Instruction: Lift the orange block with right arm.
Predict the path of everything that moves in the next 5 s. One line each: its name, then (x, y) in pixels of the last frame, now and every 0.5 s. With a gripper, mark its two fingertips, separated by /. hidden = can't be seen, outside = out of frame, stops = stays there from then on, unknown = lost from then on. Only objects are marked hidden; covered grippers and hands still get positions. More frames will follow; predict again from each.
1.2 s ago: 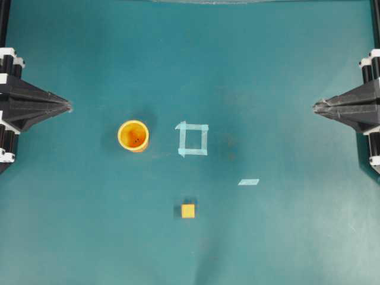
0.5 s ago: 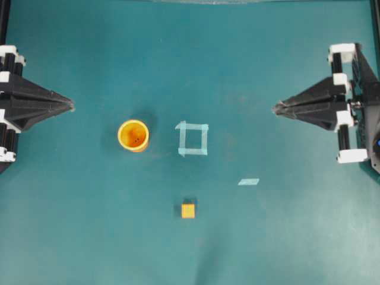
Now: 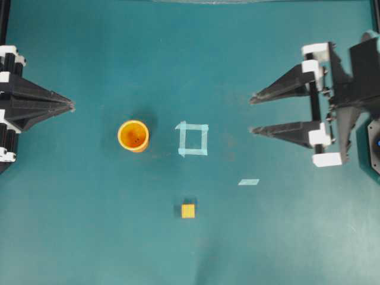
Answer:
orange block: (188, 211) (188, 211) (188, 211) (188, 211) (188, 211) (188, 211) (188, 211) (188, 211) (187, 211) (182, 210) (179, 210)
robot's right gripper: (256, 141)/(253, 92) (228, 159)/(225, 110) (202, 188)/(200, 141) (196, 208)/(192, 165) (193, 225)/(189, 185) (196, 229)/(192, 191) (194, 231)/(190, 194) (188, 229)/(185, 198) (188, 227)/(185, 199) (183, 227)/(180, 197) (182, 228)/(179, 196)

